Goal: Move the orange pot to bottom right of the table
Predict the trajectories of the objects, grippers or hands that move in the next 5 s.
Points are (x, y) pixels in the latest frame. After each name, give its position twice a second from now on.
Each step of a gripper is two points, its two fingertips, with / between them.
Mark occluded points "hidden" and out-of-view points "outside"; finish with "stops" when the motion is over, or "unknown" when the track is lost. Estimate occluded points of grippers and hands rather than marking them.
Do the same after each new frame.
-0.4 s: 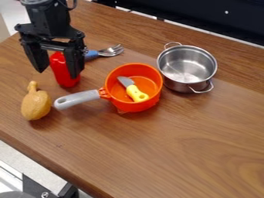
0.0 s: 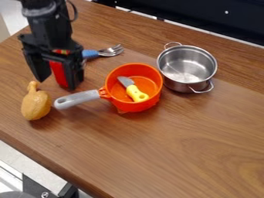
orange pot with grey handle: (125, 89) (125, 89) (125, 89) (124, 90) (123, 92) (117, 89) (116, 91) (123, 104) (131, 113) (147, 119) (160, 123)
toy knife with yellow handle: (133, 90) (133, 90) (133, 90) (133, 90) (133, 91) (128, 87) (128, 89) (135, 101) (138, 106) (145, 112) (155, 115)
black robot gripper: (42, 81)/(72, 90) (53, 87)/(78, 100) (65, 93)/(84, 110) (74, 101)/(91, 120) (80, 112)/(89, 122) (74, 109)/(83, 118) (72, 114)/(81, 124) (85, 137)/(95, 144) (114, 161)/(131, 162) (149, 170)/(170, 165) (163, 170)/(191, 161)

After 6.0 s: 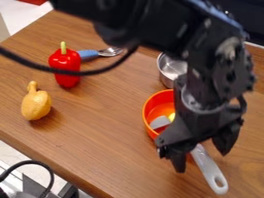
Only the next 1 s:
black robot gripper: (180, 172)/(224, 155) (163, 133)/(210, 120) (135, 66)/(178, 64)

